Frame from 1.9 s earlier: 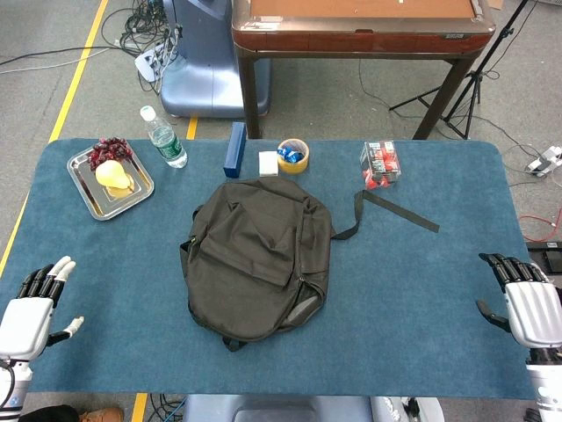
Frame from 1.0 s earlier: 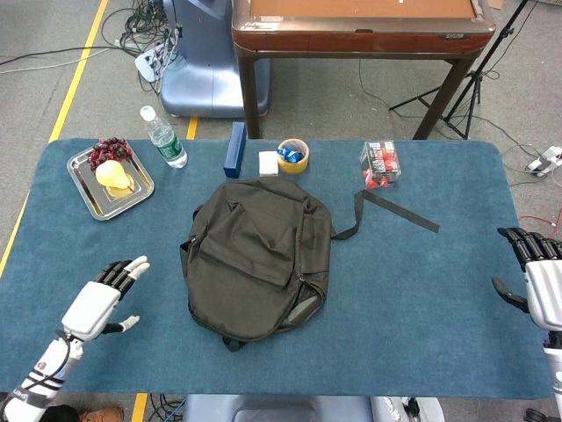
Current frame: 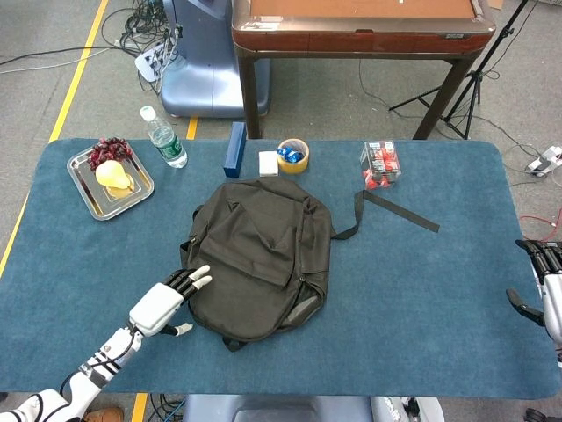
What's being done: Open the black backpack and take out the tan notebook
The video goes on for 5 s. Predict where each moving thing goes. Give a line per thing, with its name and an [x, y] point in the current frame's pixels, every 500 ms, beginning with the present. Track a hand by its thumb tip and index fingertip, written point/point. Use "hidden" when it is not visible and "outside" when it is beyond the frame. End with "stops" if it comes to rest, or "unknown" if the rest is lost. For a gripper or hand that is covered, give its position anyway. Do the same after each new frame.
left robot hand: [191, 326]/[211, 279] [205, 315]/[222, 264] [213, 308]/[236, 268] [221, 293]/[232, 276] [230, 262]/[239, 242] [246, 236]/[252, 217] [259, 227]/[264, 209] [256, 226]/[261, 209] [249, 225]/[255, 209] [244, 225]/[249, 207] [239, 224]/[245, 206]
right robot hand: [508, 291]/[516, 242] [510, 293]/[520, 244] [511, 293]/[522, 244] [511, 295]/[521, 245] [496, 295]/[501, 246] [456, 301]/[450, 253] [410, 312]/[395, 267] [359, 323]/[335, 282] [330, 322]/[303, 284] [300, 317]/[273, 282] [280, 309]/[254, 279]

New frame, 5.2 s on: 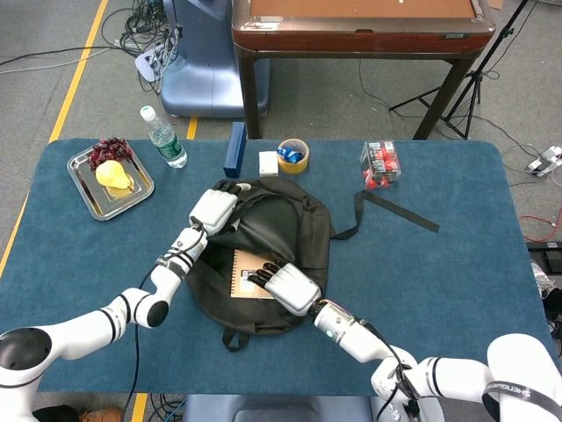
tan spiral notebook: [262, 267] [262, 267] [262, 267] [261, 266] [258, 264] [256, 257] [258, 254] [255, 255] [252, 261] [266, 273] [321, 270]
left robot hand: [238, 223]/[243, 206] [235, 222]/[241, 205] [234, 222]/[239, 205] [234, 223]/[239, 206] [232, 223]/[237, 206] [230, 223]/[236, 205] [229, 222]/[234, 204] [228, 222]/[234, 204] [226, 221]/[231, 204] [223, 222]/[229, 204] [219, 222]/[226, 204]
right robot hand: [274, 305]/[249, 278] [272, 303]/[248, 275] [269, 302]/[245, 275] [266, 300]/[244, 273] [262, 297]/[242, 273] [259, 290]/[244, 270] [261, 282]/[247, 264] [259, 278]/[246, 264] [258, 281]/[247, 270] [279, 286]/[271, 277] [344, 280]/[341, 268]

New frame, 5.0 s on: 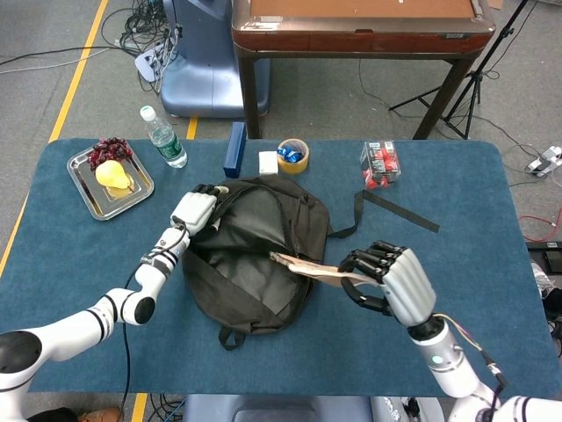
tan spiral notebook: [321, 270] [376, 239] [390, 228] [404, 220] [415, 215] [411, 215] [387, 217] [344, 218] [306, 237] [300, 259] [300, 278]
left robot hand: [219, 222]/[226, 204] [216, 233]/[228, 203] [201, 249]/[214, 200] [202, 244]/[209, 199] [234, 230]/[229, 212] [215, 241]/[211, 237] [190, 246]/[187, 235] [168, 237]/[165, 201] [161, 242]/[159, 204] [156, 243]/[154, 200] [129, 253]/[129, 205]
right robot hand: [344, 280]/[341, 268] [400, 253]/[398, 242] [413, 238]/[413, 227] [428, 231]/[428, 219] [437, 225]/[437, 214] [431, 223]/[431, 211] [401, 223]/[401, 212] [357, 224]/[352, 212] [314, 243]/[304, 222] [324, 254]/[307, 210] [394, 256]/[388, 228]

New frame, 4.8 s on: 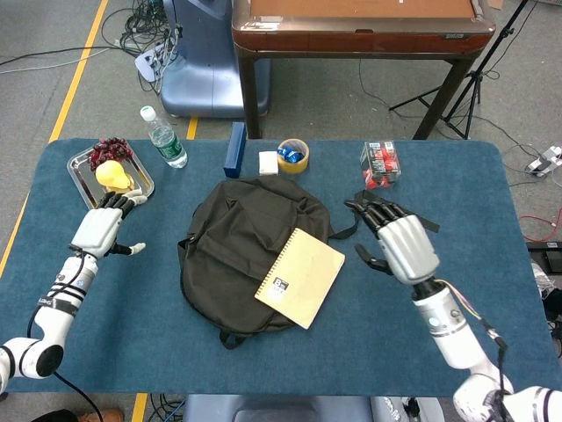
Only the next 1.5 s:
left robot hand: [144, 245]/[146, 199] [107, 264]/[103, 215] [85, 291]/[75, 241] [71, 307]/[58, 256]
right robot hand: [357, 246]/[345, 203] [450, 272]/[451, 266] [466, 294]/[463, 272] [475, 307]/[471, 276]

